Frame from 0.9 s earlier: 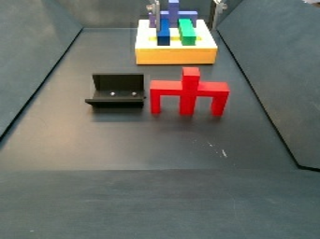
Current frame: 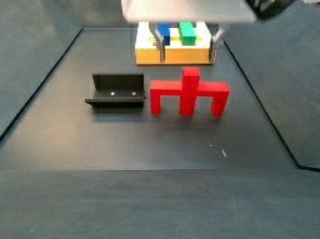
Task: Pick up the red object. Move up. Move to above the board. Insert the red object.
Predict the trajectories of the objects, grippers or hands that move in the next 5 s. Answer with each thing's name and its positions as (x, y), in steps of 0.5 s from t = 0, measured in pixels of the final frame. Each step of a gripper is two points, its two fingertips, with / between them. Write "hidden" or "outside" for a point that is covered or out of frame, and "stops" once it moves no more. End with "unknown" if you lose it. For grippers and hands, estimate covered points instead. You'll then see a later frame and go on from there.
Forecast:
red three-legged block: (190, 91) (190, 91) (190, 91) (189, 90) (187, 90) (189, 91) (191, 79) (200, 29) hidden hidden hidden
gripper: (163, 57)/(208, 57) (164, 74)/(206, 73) (167, 79)/(209, 78) (177, 78)/(196, 77) (176, 78)/(195, 77) (177, 78)/(196, 78) (180, 65)/(200, 65) (187, 1)/(213, 0) outside outside outside

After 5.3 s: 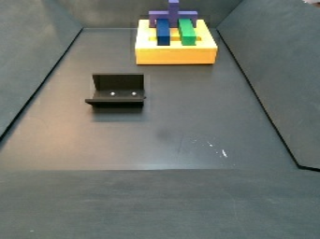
red three-legged block: hidden hidden (174, 8) (175, 9) (174, 9) (175, 8) (176, 13) (176, 20) stops
gripper: outside outside outside outside outside outside outside (169, 8)/(182, 7) (169, 8)/(182, 8) stops

